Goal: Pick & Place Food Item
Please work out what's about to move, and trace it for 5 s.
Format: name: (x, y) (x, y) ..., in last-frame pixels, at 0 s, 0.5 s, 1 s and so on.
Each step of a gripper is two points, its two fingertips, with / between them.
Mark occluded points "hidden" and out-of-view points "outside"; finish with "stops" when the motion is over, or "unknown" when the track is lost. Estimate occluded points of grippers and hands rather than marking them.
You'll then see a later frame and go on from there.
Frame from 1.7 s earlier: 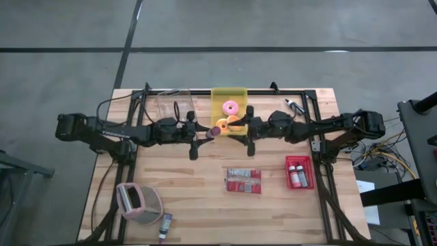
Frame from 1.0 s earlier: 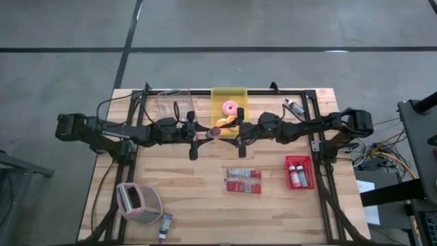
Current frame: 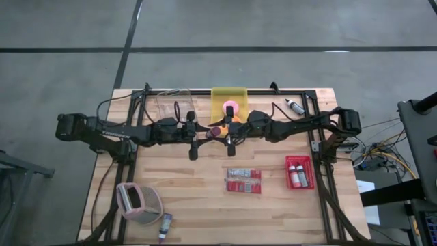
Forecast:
purple paint bottle: (213, 133) (213, 133) (214, 131) (214, 132) (214, 132) (214, 132) (214, 132) hidden hidden (292, 155) (296, 163)
robot's left gripper: (213, 132)/(214, 139) (213, 132)/(214, 139) (213, 130)/(214, 137) (212, 126)/(214, 138) (212, 126)/(215, 139) (210, 126)/(212, 140) (191, 122)/(193, 136) stops
robot's right gripper: (208, 136)/(208, 126) (208, 135)/(208, 127) (208, 135)/(208, 127) (208, 135)/(208, 127) (208, 135)/(208, 127) (208, 135)/(208, 128) (208, 135)/(208, 128) (225, 137)/(227, 131) (263, 138)/(268, 134) (285, 153)/(291, 150) (295, 159)/(301, 157)

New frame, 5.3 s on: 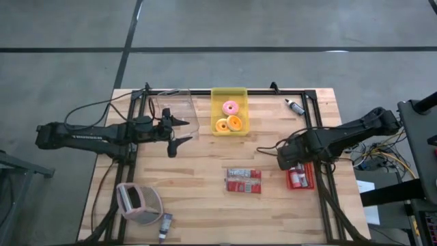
robot's right gripper: (294, 163)/(300, 161) (296, 166)/(303, 164) (294, 168)/(300, 166) (293, 168)/(299, 166) (292, 168)/(298, 166) (290, 168)/(296, 166) (289, 169)/(295, 167) (290, 168)/(299, 166) (288, 169)/(300, 166) (287, 174)/(298, 170) (260, 152)/(267, 144)

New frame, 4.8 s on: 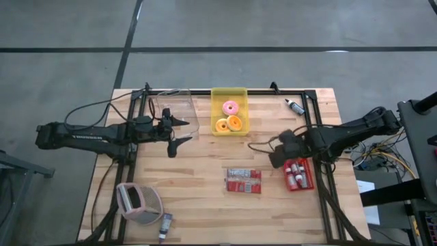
robot's right gripper: (278, 159)/(289, 155) (244, 153)/(247, 142) (243, 140)/(249, 130) (282, 109)/(292, 103) (294, 96)/(305, 91) (295, 97)/(305, 92) (292, 101)/(300, 95) (289, 107)/(297, 101) (290, 111)/(298, 106) stops

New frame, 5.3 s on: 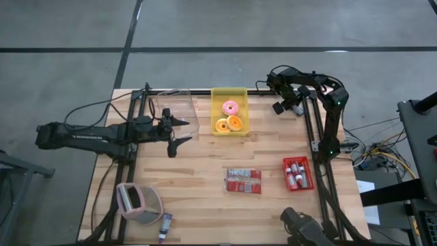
black paint bottle: (295, 107) (297, 108) (291, 108) (288, 121) (292, 158) hidden hidden hidden hidden hidden hidden
robot's right gripper: (292, 110)/(297, 107) (295, 111)/(300, 108) (287, 106)/(293, 104) (284, 117)/(290, 116) (283, 150)/(289, 148) (290, 170)/(297, 169) (291, 174)/(297, 173) (291, 175)/(297, 173) (289, 175)/(296, 174) (289, 175)/(297, 174) (284, 174)/(292, 172)

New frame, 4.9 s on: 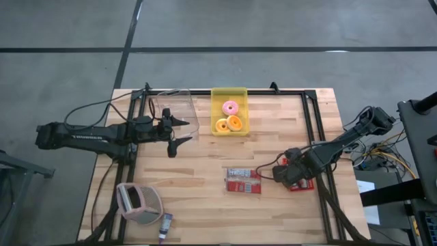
robot's left gripper: (190, 124)/(192, 137) (190, 124)/(192, 137) (190, 124)/(192, 137) (190, 124)/(192, 137) (190, 124)/(192, 137) (190, 124)/(192, 137) (190, 124)/(192, 137) (189, 123)/(192, 135) (183, 129)/(188, 141) (179, 150)/(185, 162) (173, 172)/(178, 186)
robot's right gripper: (286, 175)/(294, 173) (283, 161)/(292, 158) (274, 147)/(281, 141) (275, 126)/(282, 121) (269, 117)/(275, 112) stops

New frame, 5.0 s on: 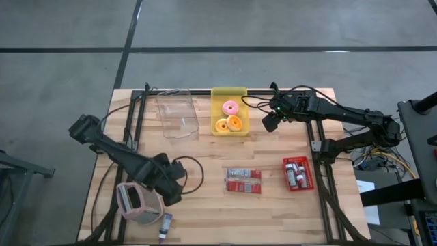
robot's left gripper: (173, 172)/(178, 186) (175, 184)/(178, 198) (186, 194)/(178, 207) (190, 200)/(177, 205) (186, 203)/(173, 204) (183, 212)/(173, 205) (178, 218)/(167, 211) (181, 214)/(169, 208) (178, 210)/(167, 205) (177, 211)/(166, 206) (175, 215)/(164, 210)

